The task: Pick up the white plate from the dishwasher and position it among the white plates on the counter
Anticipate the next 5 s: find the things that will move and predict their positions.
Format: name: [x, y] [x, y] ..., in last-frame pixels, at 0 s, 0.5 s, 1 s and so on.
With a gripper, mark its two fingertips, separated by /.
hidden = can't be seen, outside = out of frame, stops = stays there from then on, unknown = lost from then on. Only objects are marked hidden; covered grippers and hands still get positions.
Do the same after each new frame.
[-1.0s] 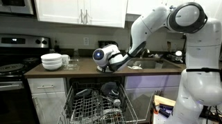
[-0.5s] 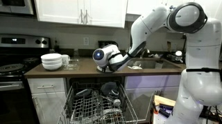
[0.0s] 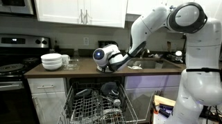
gripper: [105, 67]/[105, 67] [104, 69]/[104, 70] [105, 69]/[105, 70] [106, 66]/[105, 70] [106, 64]/[104, 72] [109, 62]/[108, 69] [109, 62]/[109, 70] [109, 62]/[108, 70] [108, 61]/[107, 70] [106, 62]/[104, 70] [104, 62]/[103, 70]

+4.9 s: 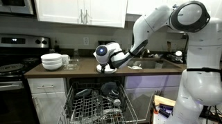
gripper: [105, 62]/[103, 70] [104, 61]/[102, 70] [103, 61]/[101, 70] [101, 66]/[98, 74] [103, 70]/[100, 78] [105, 72]/[102, 79] [106, 74]/[103, 80] [107, 73]/[104, 79] [107, 73]/[104, 79] [108, 72]/[106, 78] [108, 71]/[107, 77]

